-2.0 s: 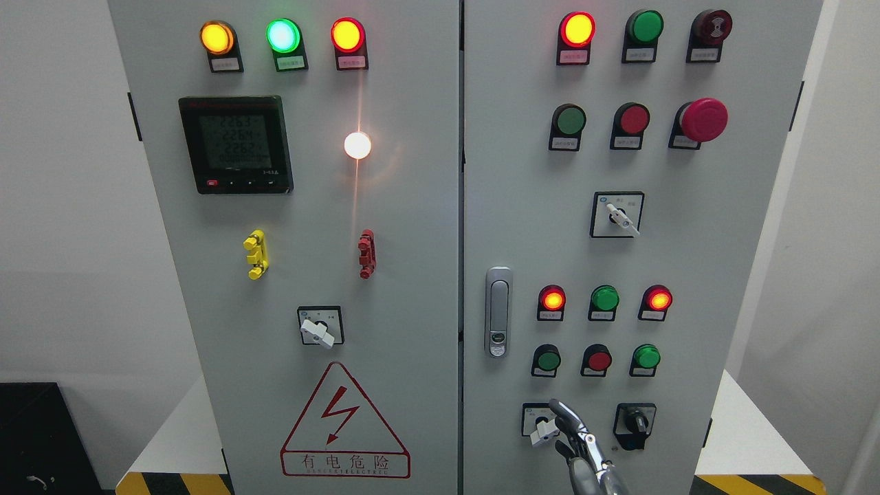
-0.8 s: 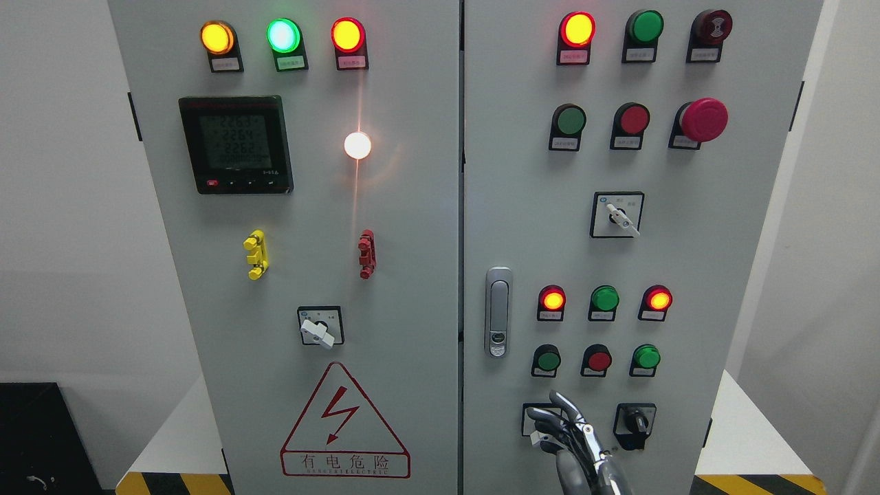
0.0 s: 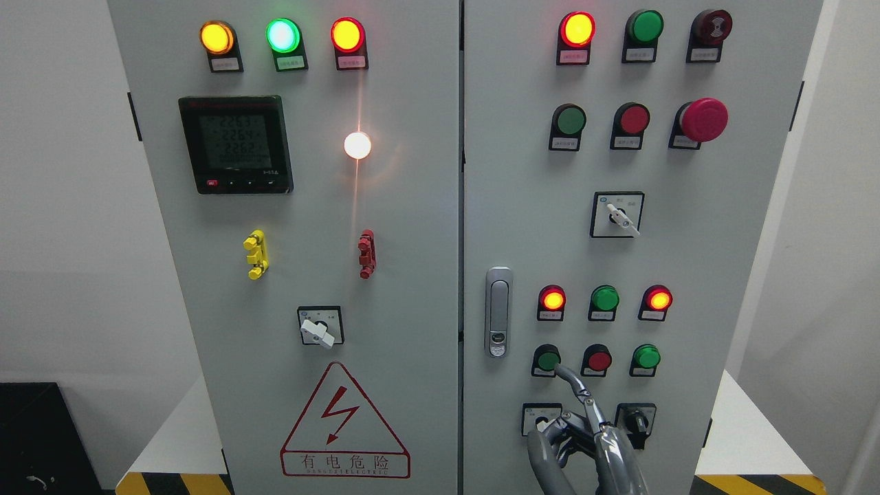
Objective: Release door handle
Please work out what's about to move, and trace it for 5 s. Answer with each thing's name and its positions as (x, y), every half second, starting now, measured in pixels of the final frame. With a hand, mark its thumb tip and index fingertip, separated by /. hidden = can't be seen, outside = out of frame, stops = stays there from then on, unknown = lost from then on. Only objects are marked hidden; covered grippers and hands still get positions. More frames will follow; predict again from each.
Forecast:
grey five-fingered robot hand: (533, 435)/(555, 367) (525, 418)/(550, 349) (499, 424)/(533, 348) (488, 428)/(523, 350) (481, 430)/(515, 352) (482, 422)/(514, 345) (477, 419)/(507, 343) (473, 418)/(501, 341) stops

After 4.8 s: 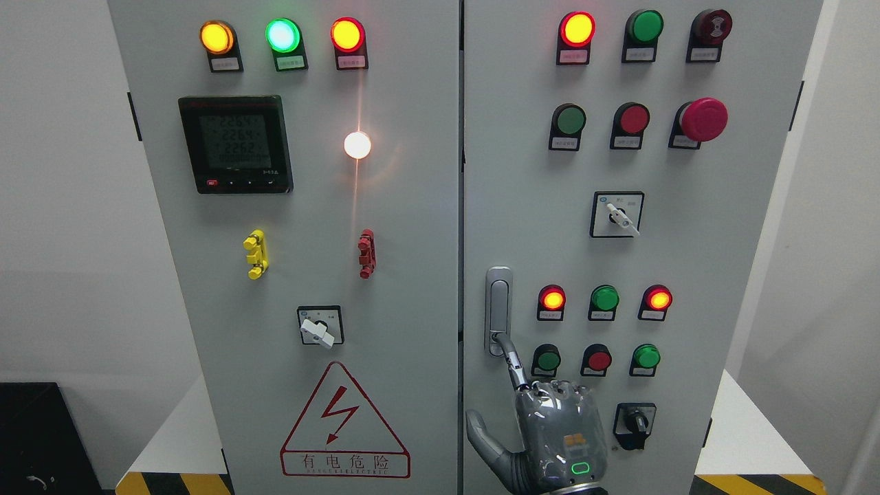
robot's right hand: (499, 418) (498, 419) (497, 422) (498, 423) (498, 425) (499, 425) (498, 426) (496, 430) (494, 435) stops

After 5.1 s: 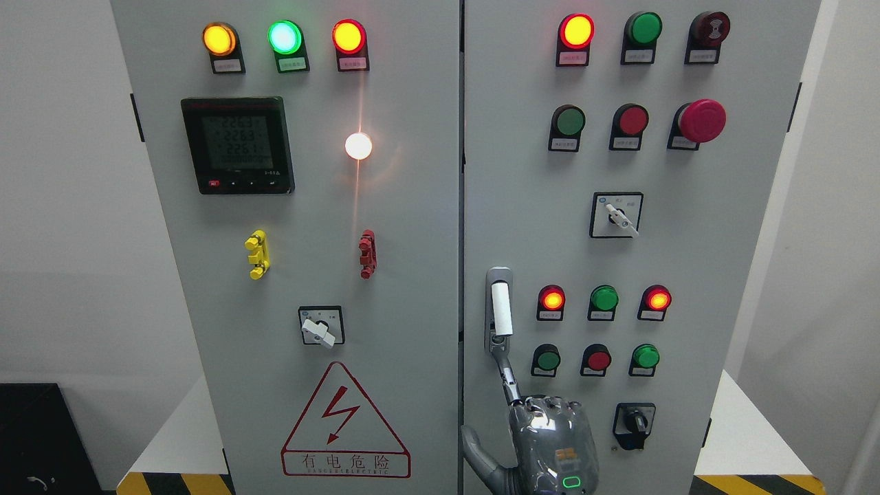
robot's right hand: (493, 437) (494, 436) (494, 436) (494, 435) (494, 435) (495, 430) (495, 427) (496, 425) (497, 423) (498, 419) (496, 414)

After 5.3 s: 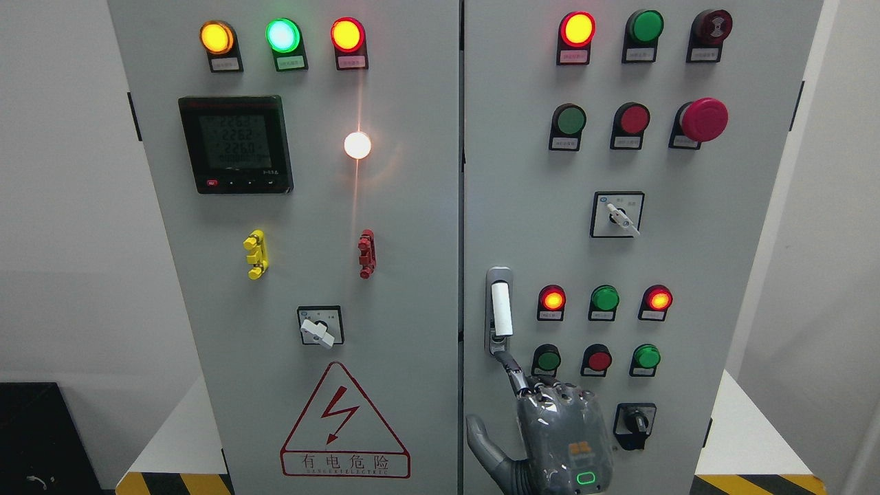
grey five-fingered robot hand: (473, 417)/(495, 353) (465, 425)/(496, 386) (471, 413)/(510, 382) (477, 399)/(524, 374) (483, 386)/(529, 363) (485, 367)/(535, 348) (487, 350)/(538, 334) (488, 342)/(537, 326) (488, 340)/(536, 324) stops

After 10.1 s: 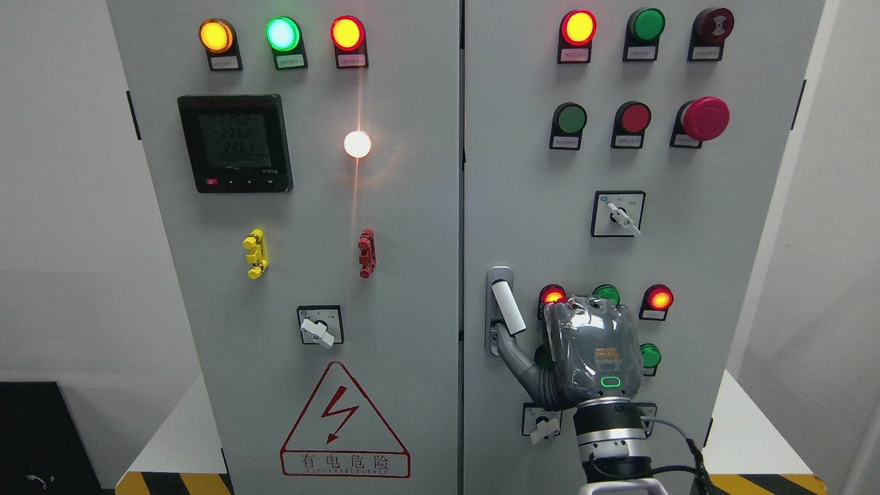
grey five-fingered robot hand: (500, 327)/(547, 315) (503, 326)/(549, 314) (508, 324)/(553, 313) (510, 323)/(555, 313) (512, 322)/(557, 312) (516, 320)/(560, 310) (520, 317)/(564, 308) (524, 314)/(568, 306) (526, 313)/(570, 305) stops

